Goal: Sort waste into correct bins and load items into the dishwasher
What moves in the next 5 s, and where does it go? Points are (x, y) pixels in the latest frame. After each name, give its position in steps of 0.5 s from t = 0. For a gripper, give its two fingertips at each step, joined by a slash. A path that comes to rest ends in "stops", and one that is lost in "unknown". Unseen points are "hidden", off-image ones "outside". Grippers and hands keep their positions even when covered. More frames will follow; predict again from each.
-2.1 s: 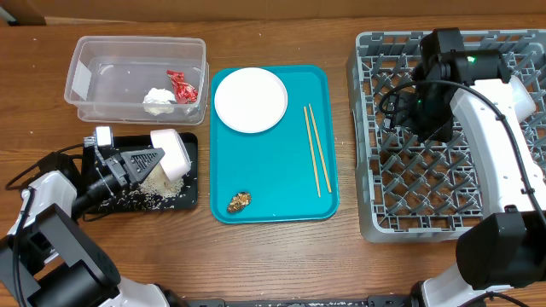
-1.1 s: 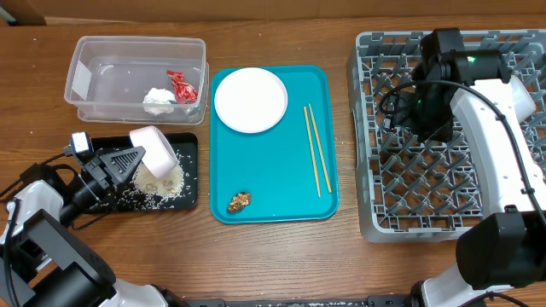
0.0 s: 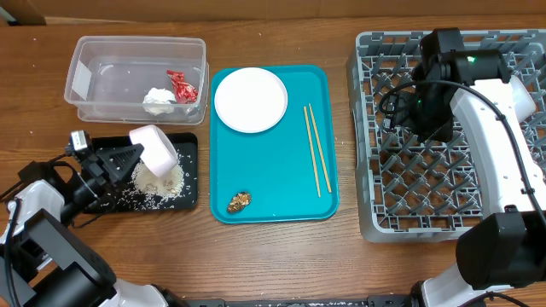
small pink bowl: (154, 150) (216, 145) (252, 151) (259, 156) (259, 156) (259, 156) (262, 160) (279, 140) (323, 90) (452, 3) (511, 44)
robot's left gripper: (144, 146)/(144, 146) (218, 136)/(218, 136) (275, 164)/(275, 164) (264, 158)/(281, 166) (198, 147)/(222, 144) (148, 156)/(171, 145) (147, 156)/(171, 145) (147, 155)/(171, 144) (146, 156)/(172, 144) (142, 149)/(172, 135) (140, 144)/(172, 129)
robot's right gripper: (386, 127)/(422, 136) (386, 127)/(422, 136) (386, 127)/(422, 136) (383, 125)/(422, 135) (325, 125)/(364, 125) (273, 161)/(305, 154) (275, 173)/(292, 171) (296, 167)/(297, 167) (349, 91)/(349, 91) (504, 10)/(504, 10) (535, 63)/(535, 63)

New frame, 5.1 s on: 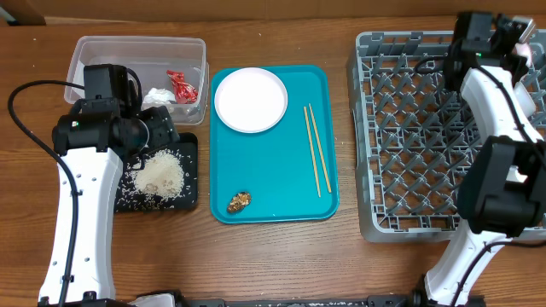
small pink bowl: (519, 55) (500, 63) (497, 68) (499, 76) (500, 81) hidden hidden (446, 99) stops
pale pink plate: (251, 100) (251, 100) (251, 100) (251, 100) (251, 100) (251, 100) (251, 100) (251, 100) (251, 107) (251, 114) (252, 126)
white bowl: (514, 98) (510, 104) (509, 104) stops
robot's right gripper: (528, 74)/(528, 74) (499, 89)/(500, 89) (497, 95)/(497, 95) (510, 95)/(510, 95) (496, 106)/(496, 106) (444, 122)/(474, 132) (397, 89)/(440, 103) (296, 84)/(334, 85) (274, 104)/(304, 102) (274, 121)/(290, 119) (289, 135)/(291, 135)

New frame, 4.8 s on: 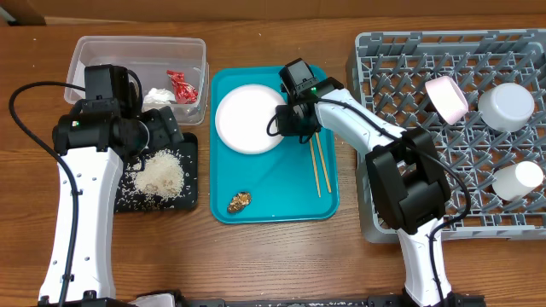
pale pink plate: (252, 119) (258, 130) (307, 92) (395, 38) (447, 48) (433, 55) (418, 62) (406, 68) stops
robot's right gripper: (286, 130)/(290, 130) (290, 136)/(291, 136) (338, 82)/(338, 82) (473, 42)/(474, 42) (459, 81)/(459, 81) (417, 90)/(444, 96) (368, 68)/(411, 75) (305, 139)/(339, 138) (293, 164)/(324, 161) stops

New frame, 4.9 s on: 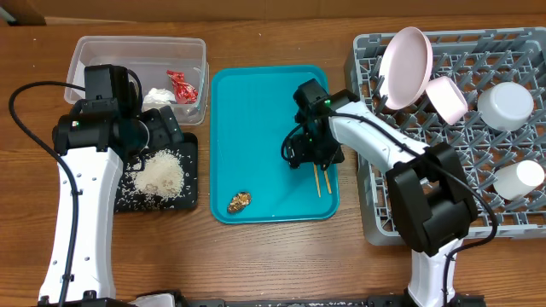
wooden chopstick: (312, 152) (312, 152) (312, 152) (305, 152) (305, 152) (310, 147) (387, 107) (383, 122) (380, 136) (380, 140) (380, 143)
robot's right gripper: (292, 166)/(322, 163) (291, 167)/(320, 163) (294, 172)/(322, 168) (301, 173)/(313, 172) (309, 173)/(309, 172) (314, 170)/(314, 170) (378, 130)/(378, 130) (384, 151)/(385, 151) (375, 159)/(395, 157) (334, 111)/(359, 107) (308, 150)/(330, 146)

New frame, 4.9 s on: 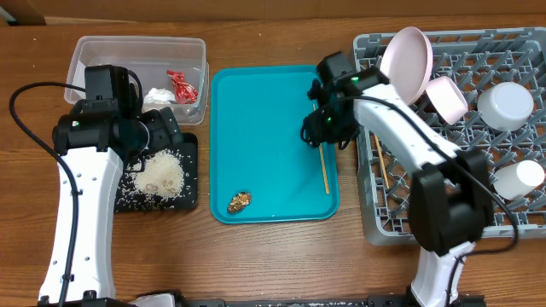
wooden chopstick: (321, 149) (321, 149) (315, 151) (318, 155) (344, 123) (374, 113) (381, 135) (380, 144) stops
robot's left gripper: (137, 149)/(175, 131) (137, 149)/(175, 131) (137, 149)/(175, 131) (137, 149)/(175, 131) (137, 149)/(175, 131) (137, 149)/(175, 131) (136, 150)/(178, 131) (159, 145)/(202, 133) (211, 160)/(253, 167) (220, 195)/(259, 204) (227, 206)/(250, 212)
robot's right gripper: (309, 144)/(332, 140) (310, 159)/(326, 157) (319, 162)/(320, 162) (323, 170)/(323, 170) (334, 124)/(334, 124) (391, 126)/(391, 126) (377, 142)/(386, 141) (383, 124)/(399, 124) (429, 119)/(467, 141) stops

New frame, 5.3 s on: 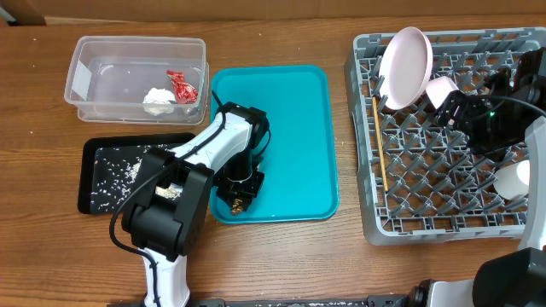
brown food scrap: (240, 203) (241, 205) (239, 190) hidden hidden hidden hidden hidden hidden hidden hidden
robot's left gripper: (232, 207)/(245, 210) (239, 208)/(240, 209) (237, 193)/(238, 193) (179, 156)/(180, 156) (118, 161)/(119, 161) (125, 182)/(127, 180) (116, 196)/(139, 178) (133, 130)/(165, 117) (166, 176)/(208, 169) (161, 202)/(205, 193) (149, 204)/(196, 197)
robot's right gripper: (430, 120)/(466, 144) (430, 120)/(467, 144) (430, 120)/(466, 144) (430, 120)/(467, 145) (430, 120)/(467, 144) (430, 120)/(467, 144) (430, 119)/(467, 143) (395, 95)/(431, 109) (349, 128)/(390, 128) (355, 155)/(397, 156) (373, 165)/(416, 165)

